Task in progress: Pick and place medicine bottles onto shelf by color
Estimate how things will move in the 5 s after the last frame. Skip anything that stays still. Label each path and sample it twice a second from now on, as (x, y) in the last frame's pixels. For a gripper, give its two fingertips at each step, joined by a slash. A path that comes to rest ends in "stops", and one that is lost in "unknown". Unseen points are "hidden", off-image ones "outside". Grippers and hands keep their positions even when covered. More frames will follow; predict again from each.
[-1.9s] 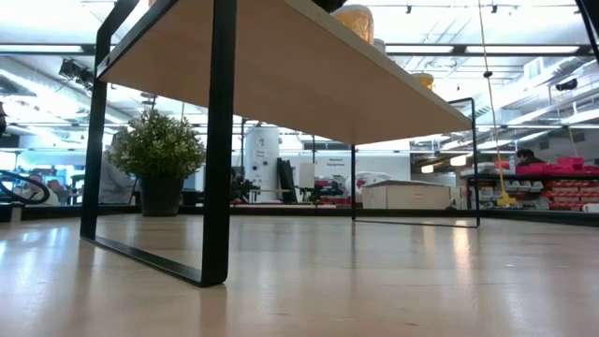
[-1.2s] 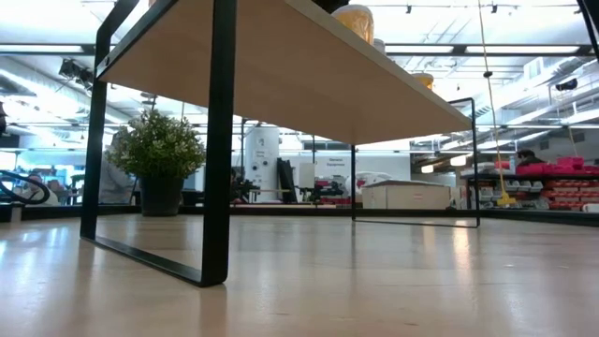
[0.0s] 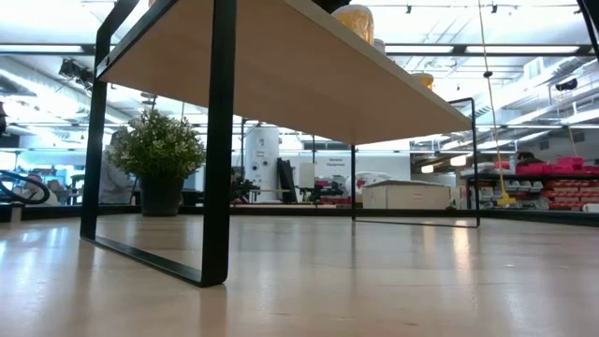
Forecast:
robot's right gripper: (239, 48)/(250, 68) (240, 48)/(250, 68) (240, 48)/(251, 69) (240, 45)/(252, 71) (238, 41)/(253, 73) outside/(277, 32) (362, 1)/(369, 30) (358, 12)/(371, 43) (354, 37)/(370, 61) (361, 56)/(376, 76) (353, 53)/(368, 73)

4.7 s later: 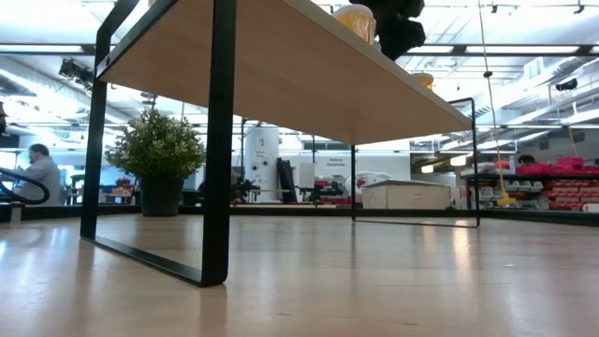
white medicine bottle: (371, 66) (375, 66) (380, 66) (388, 65) (396, 64) stops
robot's right gripper: (356, 55)/(372, 75) (355, 55)/(368, 72) (368, 55)/(375, 68) (390, 48)/(396, 61) (389, 52)/(396, 64) (386, 51)/(394, 65) (381, 14)/(390, 37) (349, 41)/(356, 47) (342, 68)/(342, 68) (342, 77)/(342, 77) (340, 81)/(340, 81)

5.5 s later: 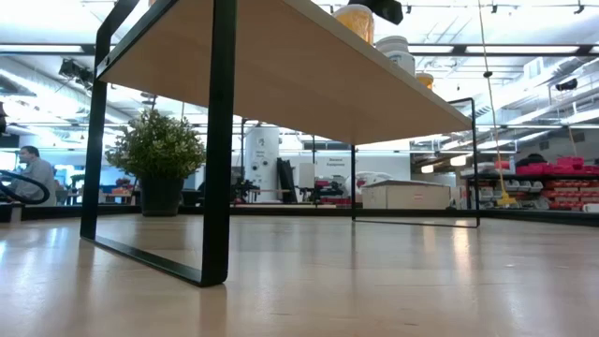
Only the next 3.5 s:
robot's left gripper: outside outside outside outside (203, 23)/(203, 23) (175, 64)/(175, 64) (165, 73)/(165, 73) (165, 81)/(165, 78)
robot's right gripper: (345, 22)/(345, 22) (348, 1)/(348, 1) outside (423, 18)/(423, 19) (447, 45)/(447, 45) (454, 93)/(453, 93) (452, 106)/(452, 106) (452, 111)/(452, 111)

